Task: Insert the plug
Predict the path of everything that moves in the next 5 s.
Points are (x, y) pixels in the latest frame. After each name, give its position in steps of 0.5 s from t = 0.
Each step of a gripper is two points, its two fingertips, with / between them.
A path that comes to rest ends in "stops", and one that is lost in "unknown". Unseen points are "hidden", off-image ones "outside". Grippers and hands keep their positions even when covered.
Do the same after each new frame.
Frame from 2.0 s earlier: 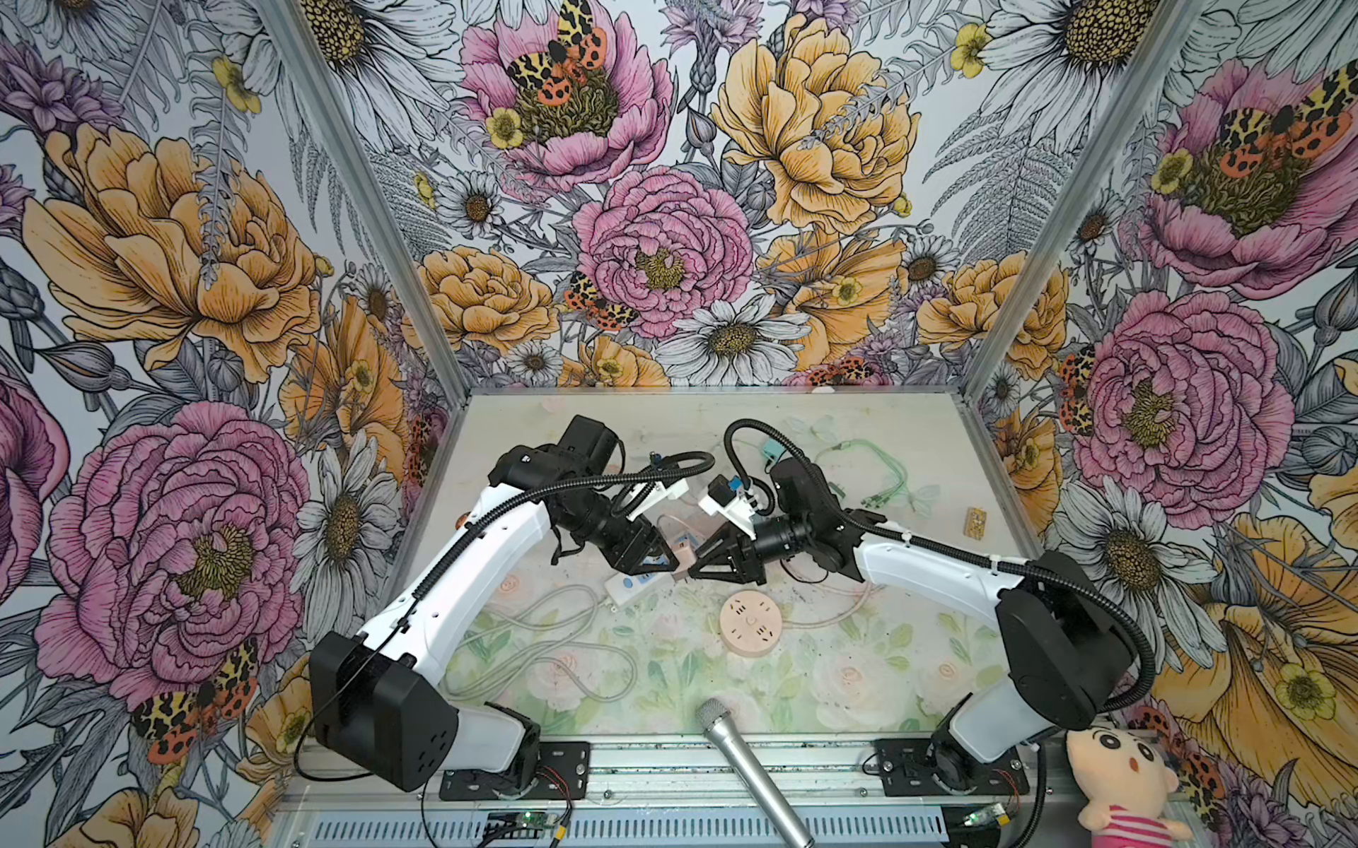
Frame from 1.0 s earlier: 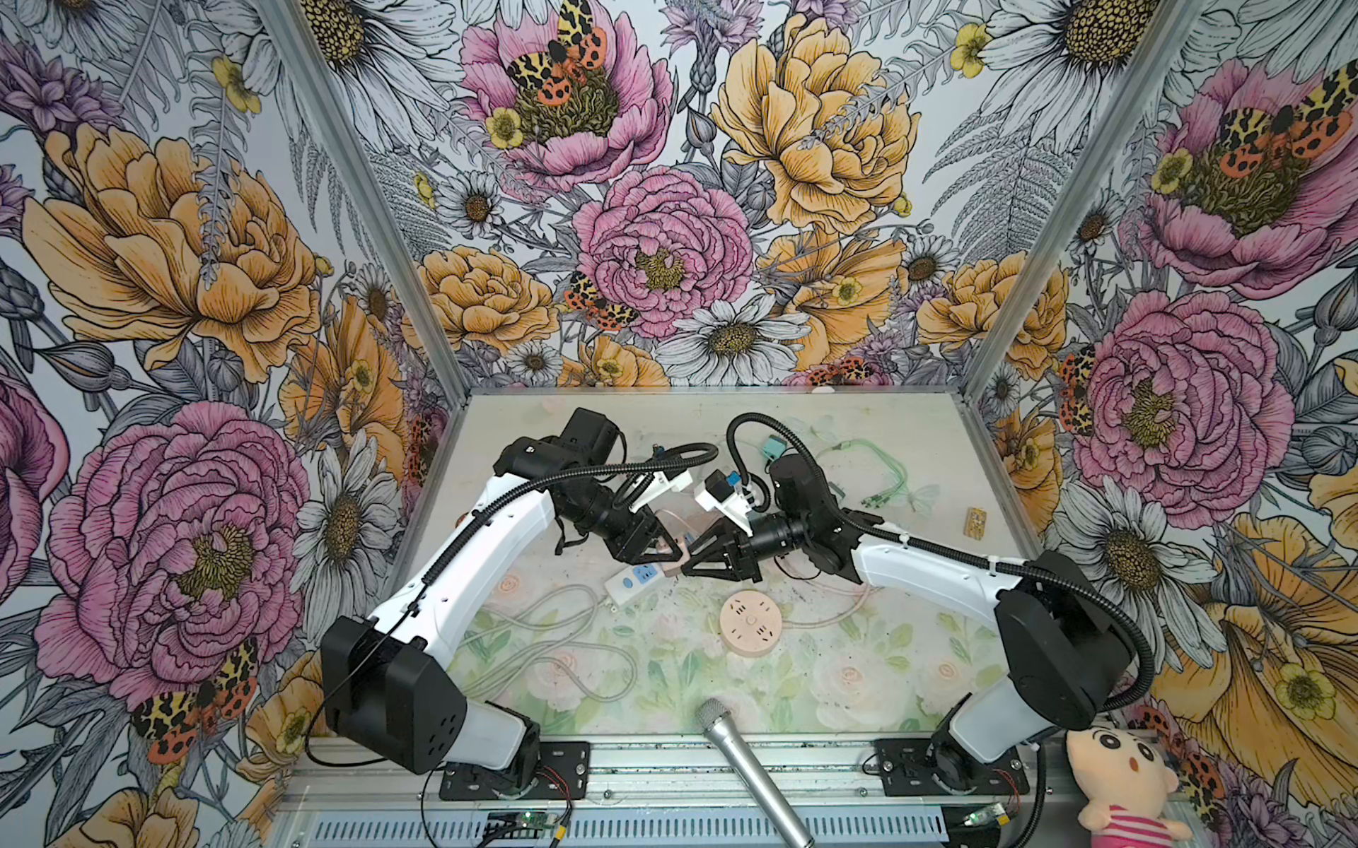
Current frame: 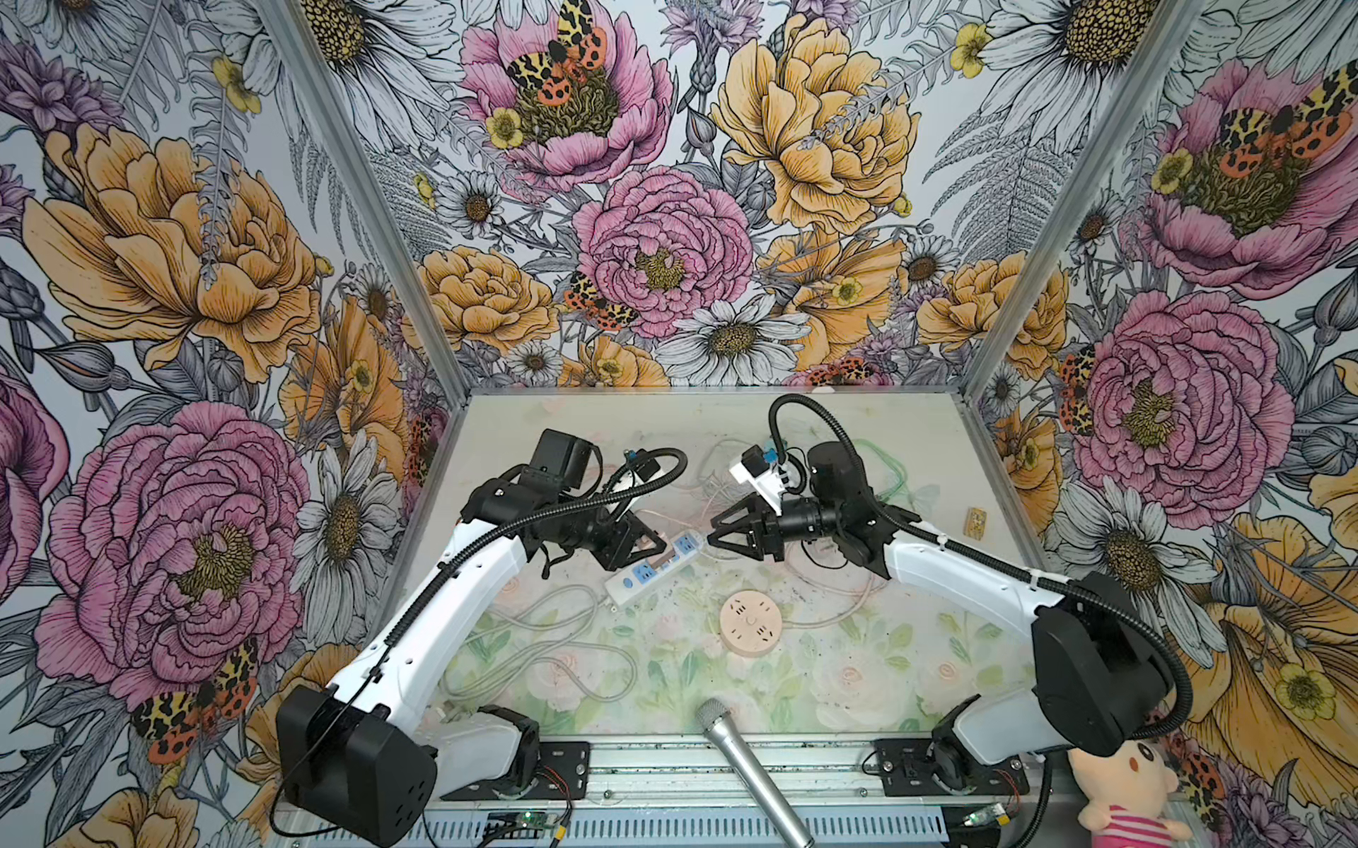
white and blue power strip: (656, 566) (656, 566) (656, 566) (656, 566) (656, 566) (656, 566) (654, 568) (654, 568) (647, 568) (665, 560) (684, 554)
left gripper: (662, 551)/(664, 543) (643, 547)/(647, 538) (651, 551)/(656, 543) (649, 564)/(656, 555) (647, 564)/(654, 555) (647, 564)/(654, 555) (647, 567)/(654, 559) (647, 568)/(655, 560) (640, 572)/(649, 563) (659, 564)/(669, 555) (678, 565)/(688, 558)
right gripper: (709, 538)/(711, 522) (749, 536)/(745, 524) (757, 543)/(755, 530) (762, 547)/(762, 532) stops

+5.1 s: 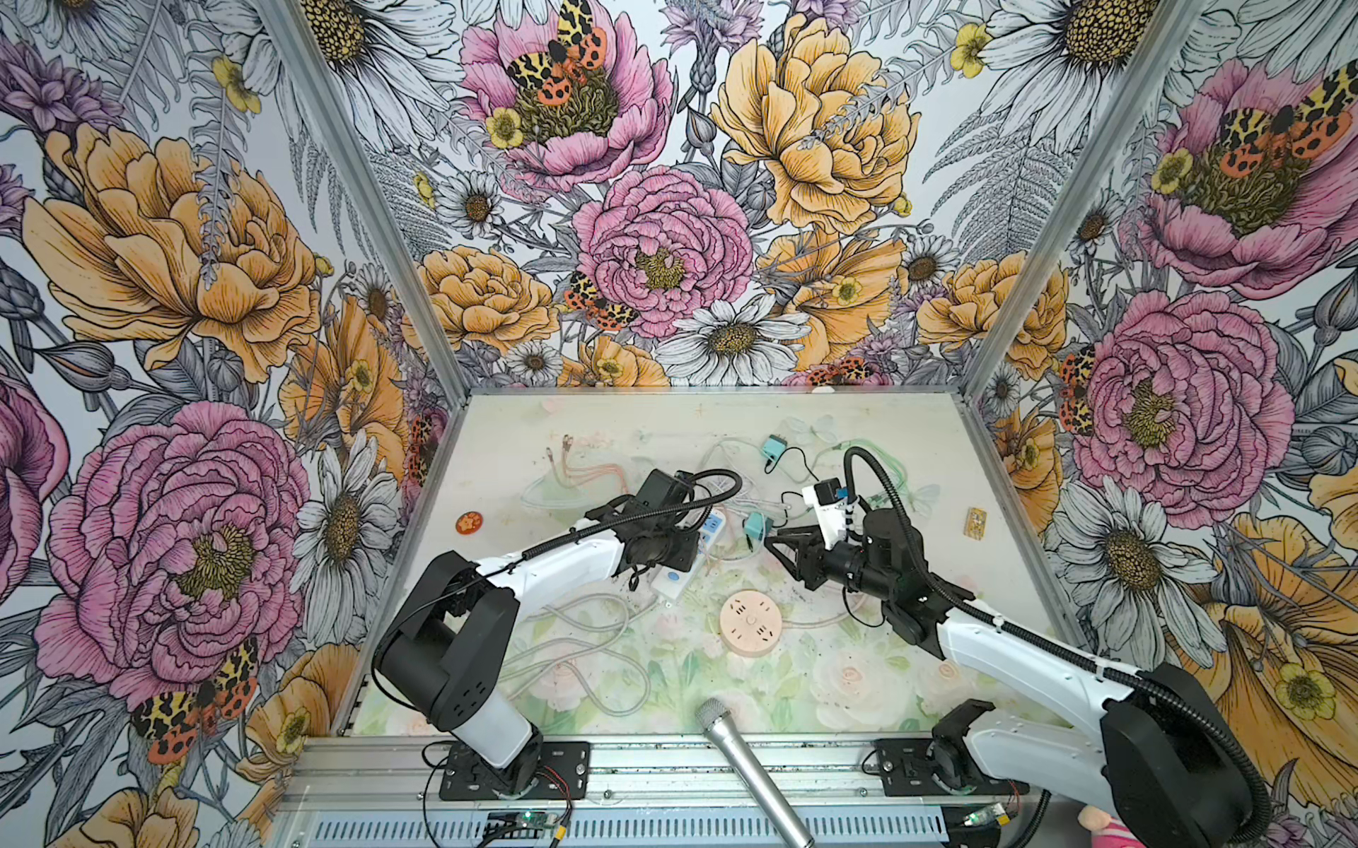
white and blue power strip: (687, 553) (683, 551) (677, 551) hidden hidden hidden hidden hidden (630, 562) stops
left gripper: (681, 566)/(692, 560) (677, 570)/(690, 568) (675, 568)/(687, 566) (684, 564)/(697, 561) (677, 568)/(691, 566) (660, 580)/(674, 578) (643, 591)/(658, 589) (616, 542)/(638, 540) (599, 501)/(626, 499) (616, 494)/(645, 494) (591, 485)/(620, 484)
right gripper: (764, 545)/(768, 532) (764, 545)/(768, 532) (760, 547)/(764, 534) (757, 547)/(762, 534) (757, 546)/(761, 533) (756, 543)/(761, 531) (755, 541)/(760, 528) (752, 515)/(750, 501) (750, 494)/(744, 479) (756, 492)/(752, 479) (762, 489)/(758, 476)

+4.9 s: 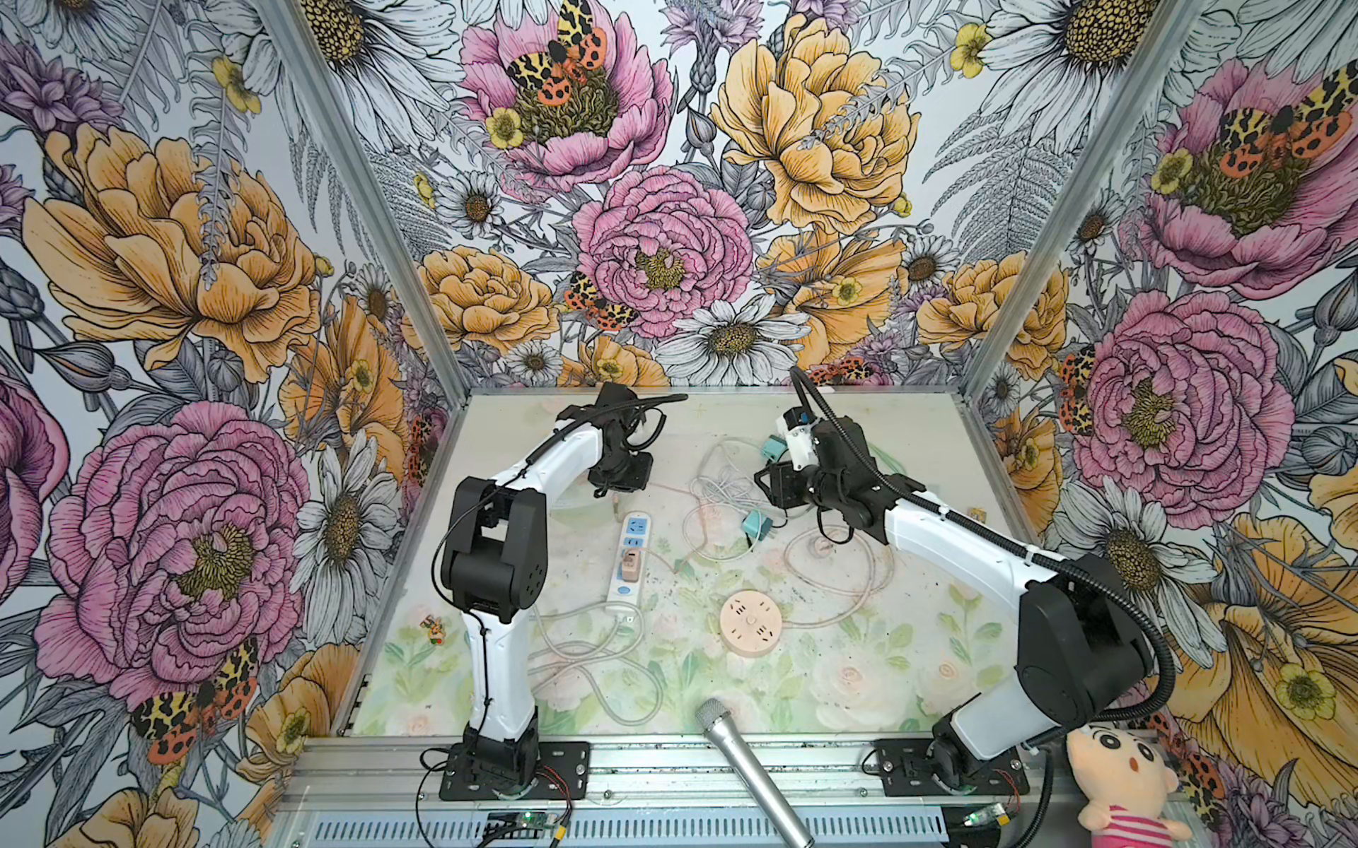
left gripper: (605, 492)/(634, 492) (537, 458)/(562, 454) (539, 515)/(562, 507) (543, 496)/(569, 492) (600, 485)/(626, 484) (656, 477)/(683, 479) (672, 492)/(702, 490) (689, 507)/(721, 501) (700, 517)/(736, 509) (700, 517)/(736, 507) (702, 509)/(738, 495)
right gripper: (760, 490)/(755, 477) (772, 485)/(768, 473) (777, 490)/(770, 477) (777, 494)/(770, 481) (777, 496)/(770, 483) (777, 498)/(770, 485) (789, 501)/(782, 488) (800, 503)/(794, 490) stops

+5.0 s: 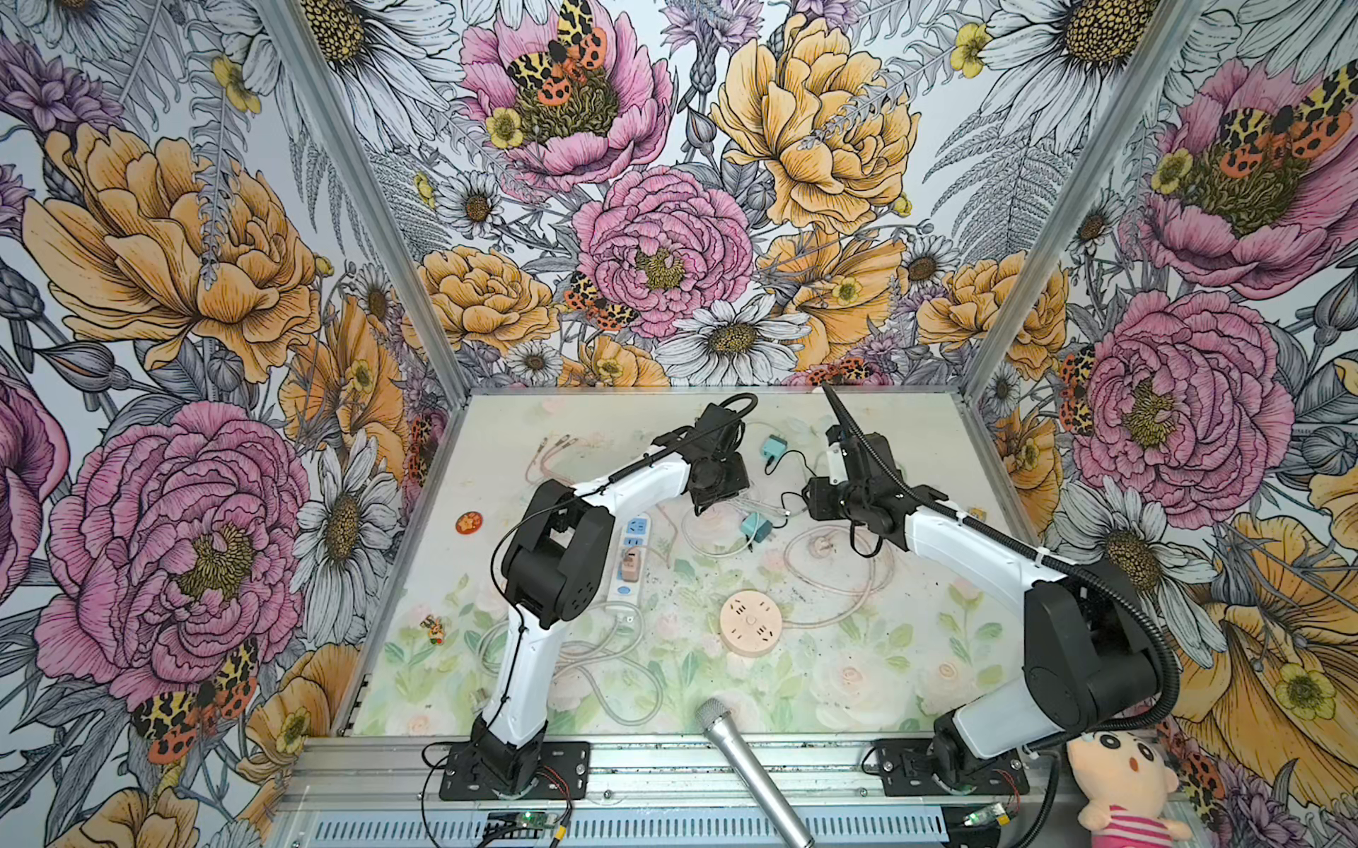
left gripper: (702, 509)/(738, 494) (730, 453)/(754, 442) (744, 441)/(764, 431) (759, 425)/(776, 412) (758, 427)/(775, 416) (760, 426)/(777, 416) (762, 427)/(781, 417) (764, 429)/(783, 419) (758, 448)/(775, 438) (711, 466)/(722, 454) (714, 497)/(726, 484)
right gripper: (808, 505)/(802, 492) (795, 509)/(788, 494) (797, 507)/(791, 492) (793, 515)/(786, 500) (780, 515)/(773, 500) (773, 515)/(766, 500) (778, 512)/(773, 498) (783, 509)/(779, 494) (786, 506)/(784, 491) (773, 466)/(769, 451) (756, 456)/(752, 444)

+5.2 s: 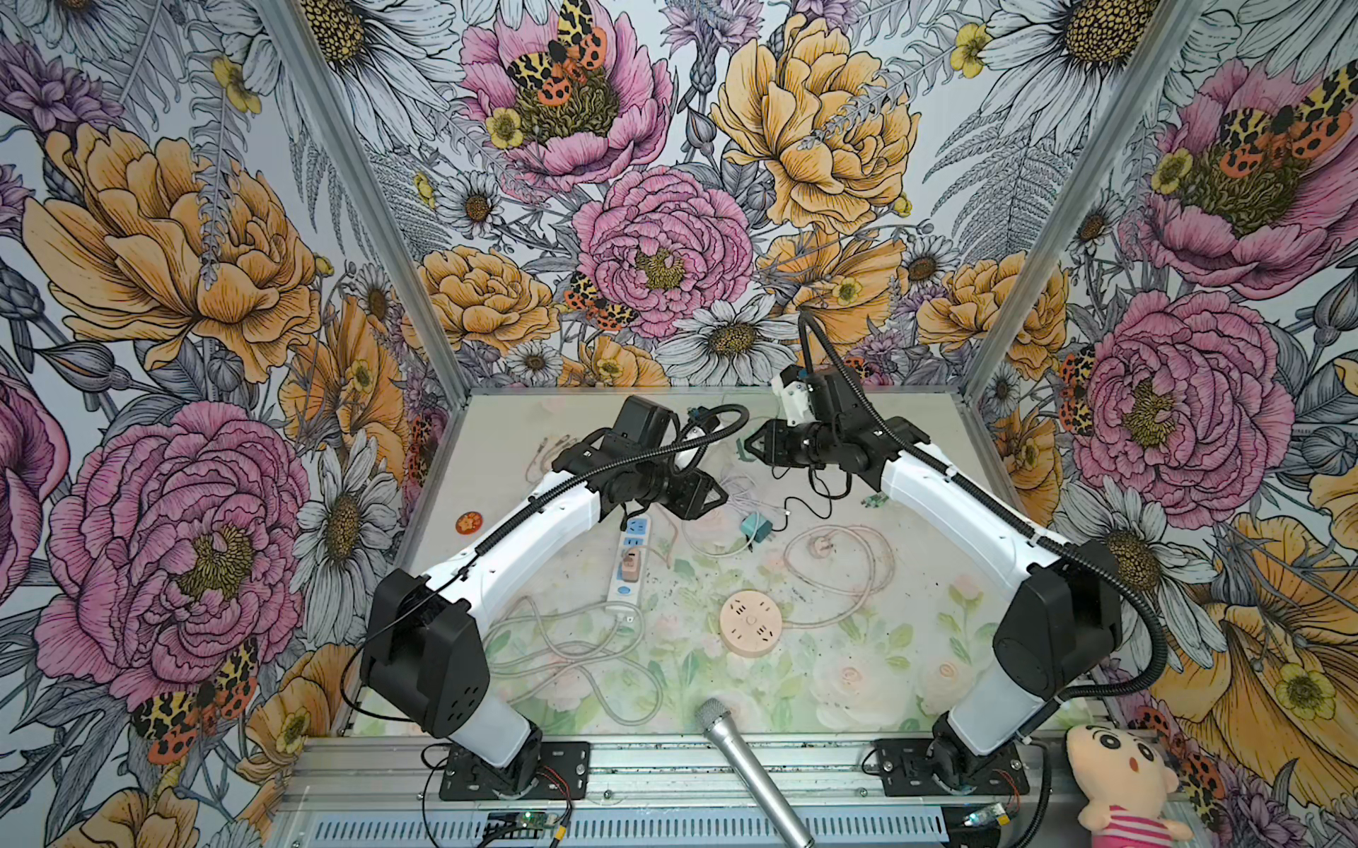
pink charger plug: (630, 566) (630, 566) (630, 566) (630, 566) (630, 566) (647, 566) (666, 566) stops
white and blue power strip: (630, 562) (630, 562) (630, 562) (630, 562) (630, 562) (648, 563) (668, 563) stops
green charger plug: (747, 447) (737, 454) (733, 461) (741, 464) (733, 473) hidden hidden hidden hidden hidden hidden
left gripper: (715, 509)/(728, 496) (698, 496)/(710, 484) (683, 481)/(694, 469) (605, 541)/(611, 528) (591, 588)/(607, 573) (610, 591)/(624, 577) (633, 589)/(643, 575) (640, 583)/(649, 572) (636, 575)/(645, 564) stops
right gripper: (749, 452)/(745, 441) (739, 459)/(736, 446) (733, 467)/(731, 455) (739, 471)/(737, 457) (733, 482)/(729, 467) (718, 492)/(720, 484) (701, 501)/(711, 501) (686, 519)/(702, 524) (680, 533)/(697, 540) stops

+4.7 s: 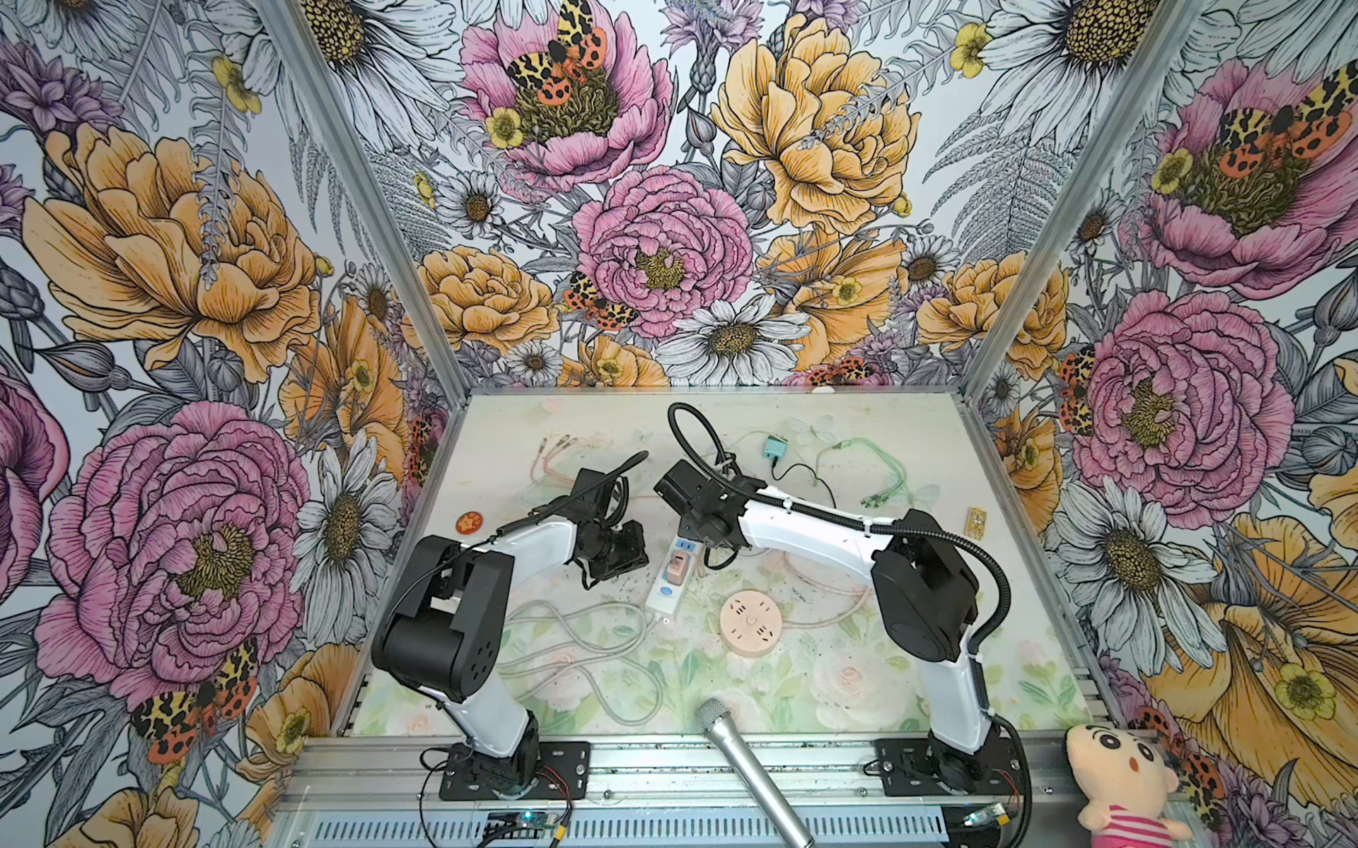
left gripper: (639, 568)/(649, 558) (640, 568)/(651, 558) (642, 567)/(652, 556) (646, 564)/(656, 553) (659, 565)/(668, 555) (668, 566)/(677, 555) (665, 565)/(673, 554) (659, 565)/(668, 555) (656, 560)/(665, 549) (647, 553)/(656, 543) (621, 548)/(629, 537)
right gripper: (681, 534)/(698, 541) (677, 533)/(695, 539) (674, 532)/(693, 538) (673, 532)/(692, 538) (679, 532)/(699, 536) (683, 533)/(702, 535) (683, 536)/(702, 538) (683, 534)/(702, 536) (680, 529)/(699, 531) (671, 528)/(692, 530) (647, 537)/(669, 537)

